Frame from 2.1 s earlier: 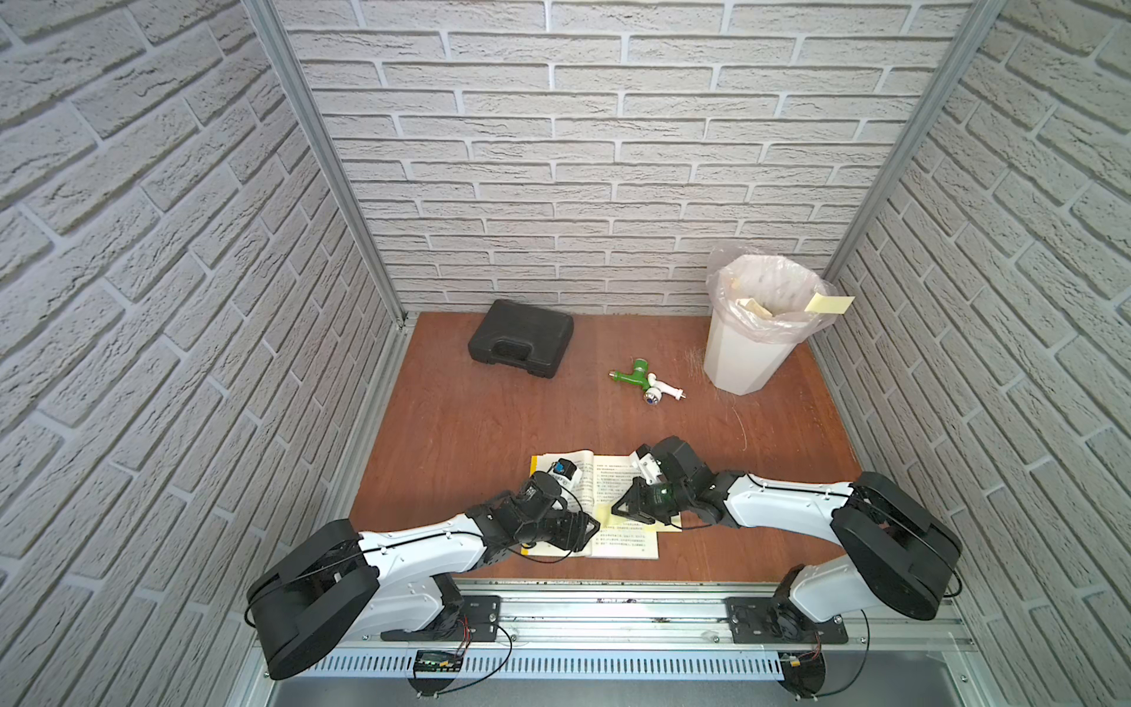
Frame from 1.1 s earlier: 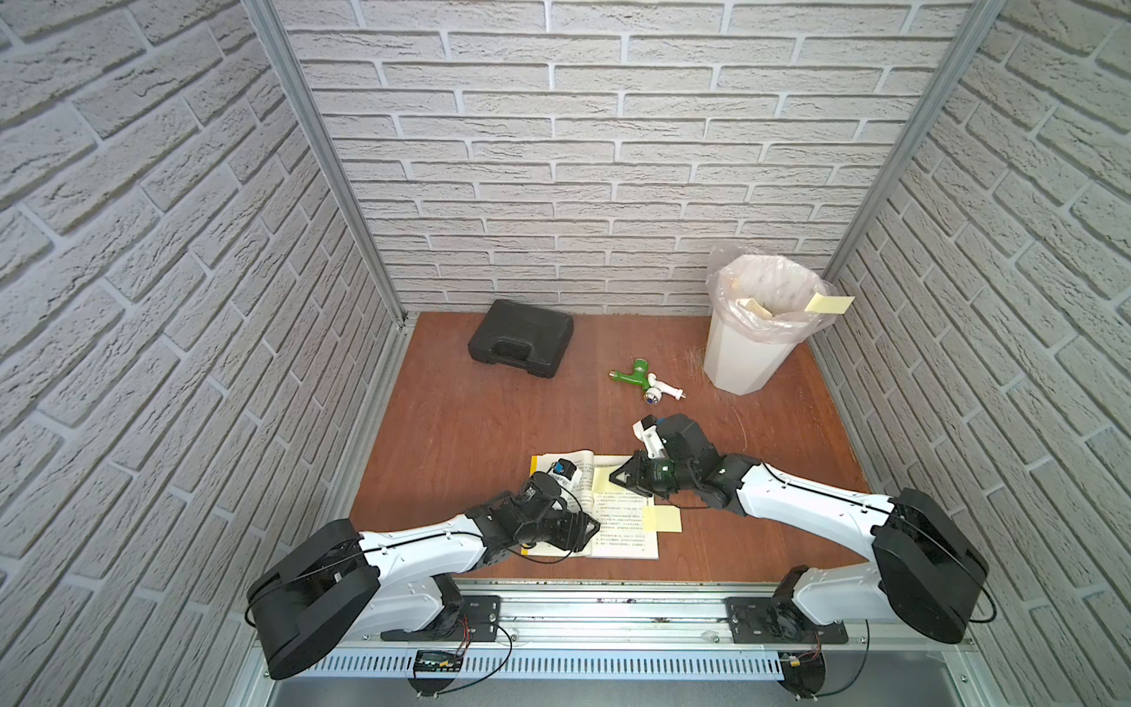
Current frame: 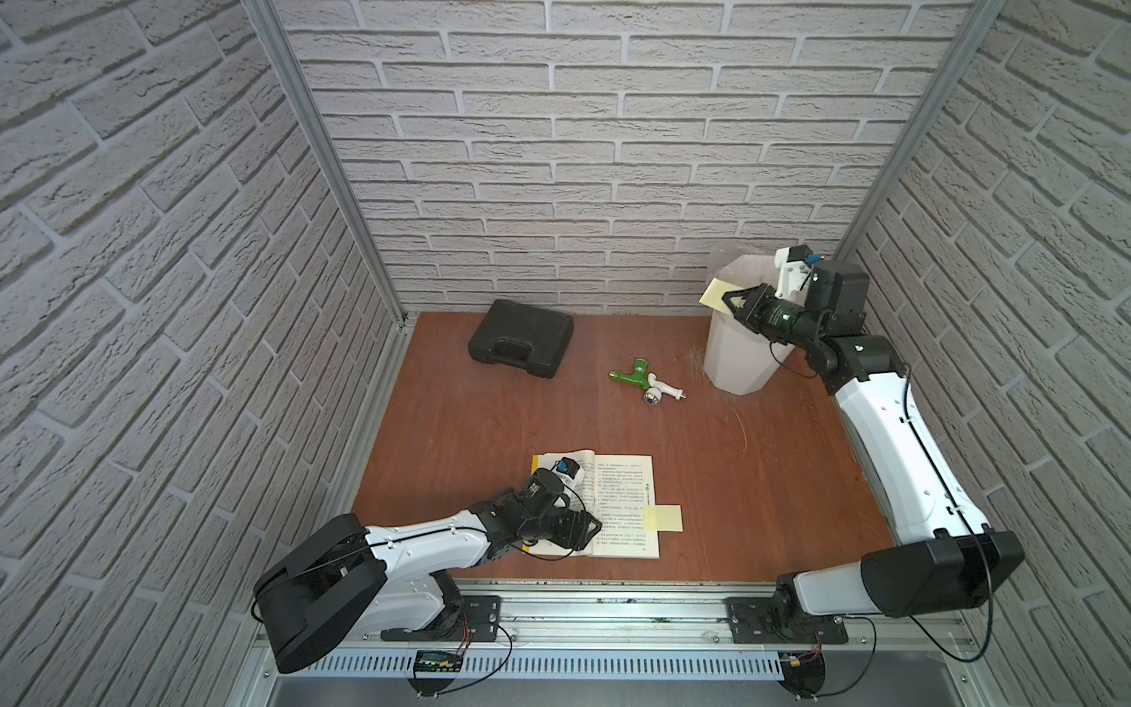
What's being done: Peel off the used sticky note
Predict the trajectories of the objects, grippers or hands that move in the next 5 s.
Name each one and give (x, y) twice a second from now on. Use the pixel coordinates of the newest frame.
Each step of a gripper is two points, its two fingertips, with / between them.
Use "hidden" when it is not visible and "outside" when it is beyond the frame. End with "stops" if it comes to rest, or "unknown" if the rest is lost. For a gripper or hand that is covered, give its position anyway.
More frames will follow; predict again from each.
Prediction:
yellow sticky note: (721, 297) (763, 270) hidden hidden hidden hidden hidden hidden hidden hidden hidden
yellow sticky note: (663, 518) (664, 516) (664, 516) (664, 516) (665, 516) (667, 516) (668, 516) (667, 515) (665, 510) (664, 504) (664, 489)
robot's right gripper: (727, 296)/(728, 296) (770, 270)/(771, 271) (771, 265)/(784, 277) (767, 289)/(778, 301) (724, 409)/(736, 419) (692, 497)/(705, 506) (677, 514)/(691, 523) (673, 512)/(681, 518) (673, 505)/(674, 506) (673, 495)/(674, 497) (672, 483)/(673, 484)

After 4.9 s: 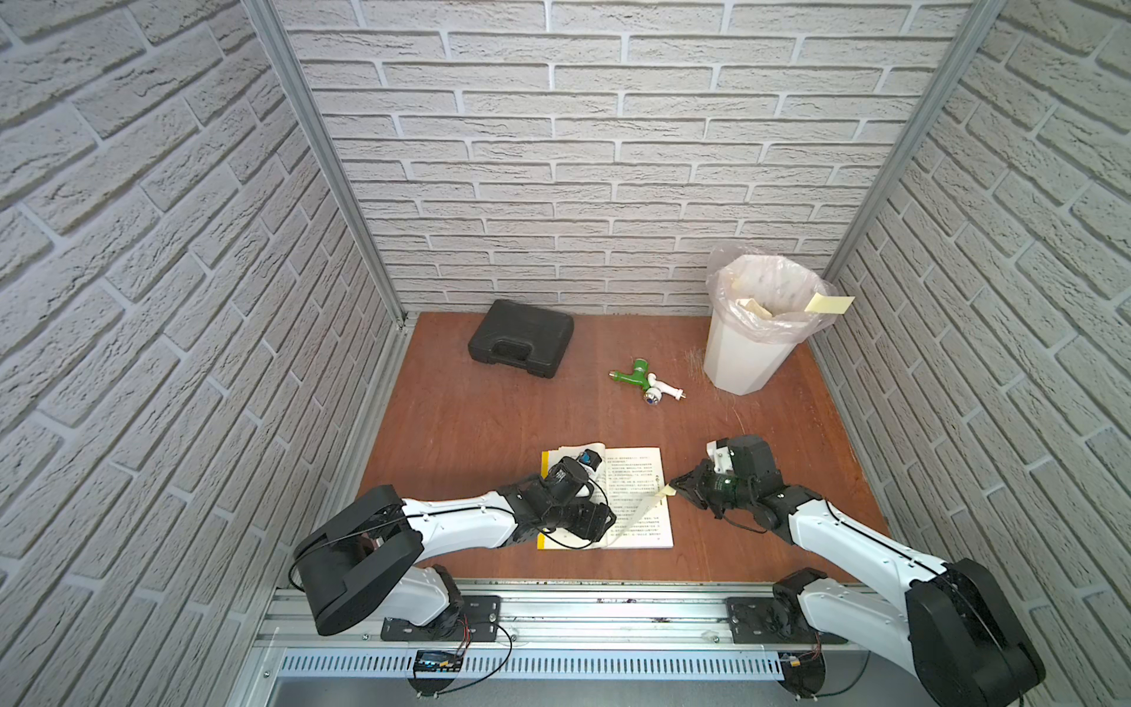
yellow sticky note: (664, 491) (664, 481) (680, 424) (739, 309) (760, 286) (765, 283) hidden hidden hidden hidden hidden
robot's left gripper: (587, 507)/(615, 521) (587, 507)/(615, 522) (588, 507)/(616, 523) (588, 507)/(616, 522) (587, 506)/(616, 522) (586, 506)/(614, 522) (584, 505)/(613, 521) (566, 494)/(600, 506) (517, 492)/(555, 488) (528, 507)/(561, 500) (537, 505)/(569, 501)
robot's right gripper: (671, 483)/(672, 484) (674, 475)/(675, 476) (691, 420)/(692, 421) (753, 306)/(754, 307) (774, 280)/(775, 281) (786, 266)/(789, 269) (790, 264)/(797, 274) (765, 287)/(776, 299) (709, 359)/(723, 365) (671, 451)/(692, 457) (666, 481)/(686, 492)

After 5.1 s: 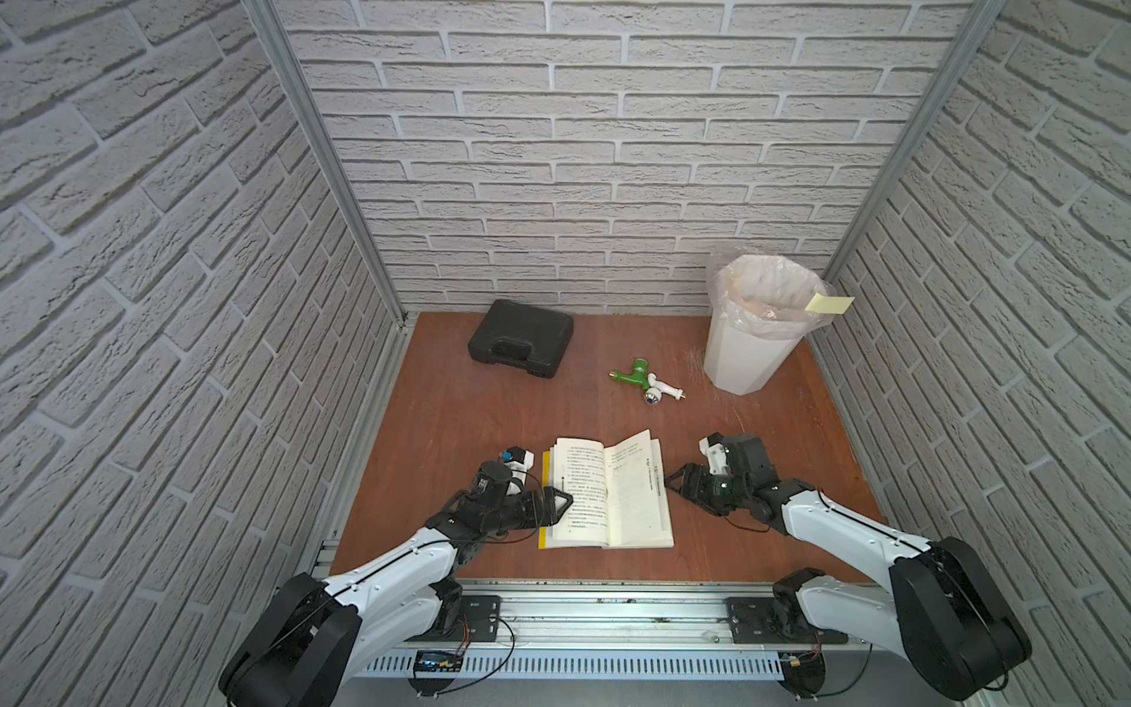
robot's left gripper: (539, 504)/(571, 500) (556, 498)/(583, 496) (602, 470)/(626, 473) (637, 465)/(663, 469) (631, 466)/(661, 466) (627, 461)/(657, 458) (582, 449)/(611, 442) (546, 521)/(576, 501) (557, 563)/(590, 536) (555, 550)/(585, 523) (549, 526)/(578, 507)
robot's right gripper: (664, 483)/(683, 494) (656, 481)/(673, 494) (655, 480)/(671, 493) (682, 474)/(700, 483) (680, 504)/(689, 510) (641, 516)/(650, 520) (623, 502)/(631, 505) (620, 498)/(629, 502) stops

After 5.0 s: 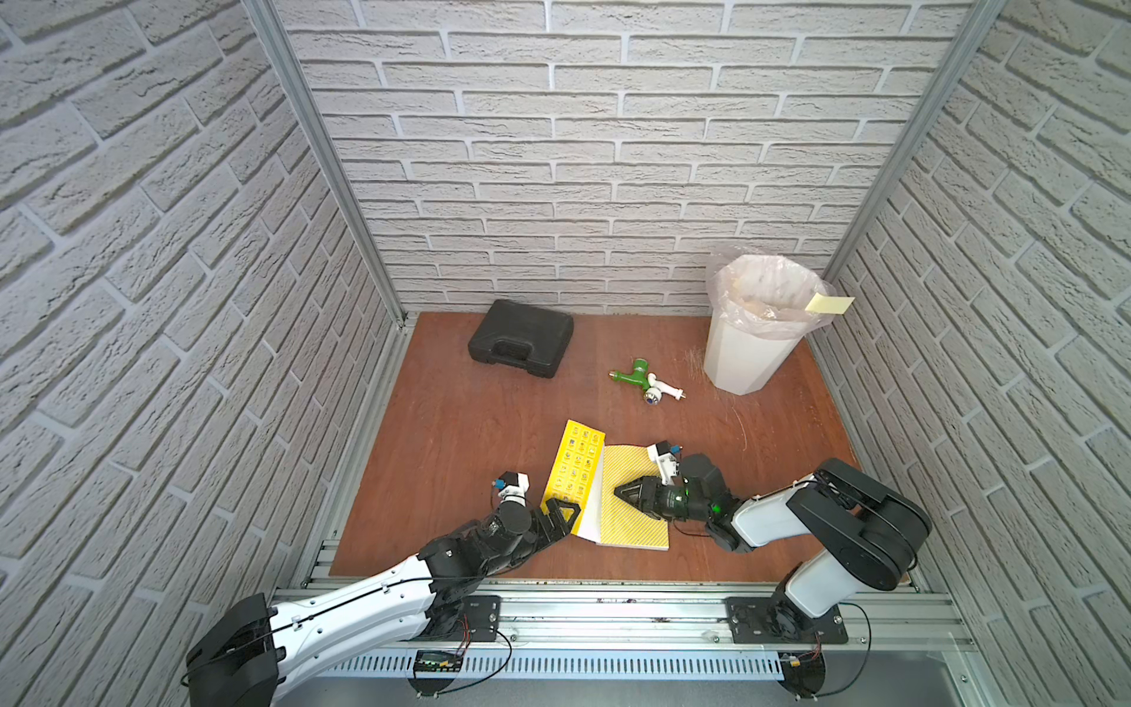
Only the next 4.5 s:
yellow paperback book: (606, 490) (622, 490) (631, 493) stops
robot's left gripper: (549, 526)/(578, 507) (565, 507)/(597, 498) (610, 491)/(643, 488) (638, 497)/(669, 493) (634, 484)/(665, 481) (589, 426)/(624, 428) (468, 409)/(516, 409) (425, 414)/(471, 410) (434, 412)/(477, 413) (436, 410)/(479, 410)
robot's right gripper: (615, 493)/(622, 497) (620, 494)/(628, 499) (666, 480)/(678, 486) (694, 486)/(711, 492) (710, 463)/(747, 466) (733, 444)/(782, 448) (743, 432)/(793, 440) (740, 426)/(786, 433) (726, 412)/(768, 415) (722, 407)/(763, 409)

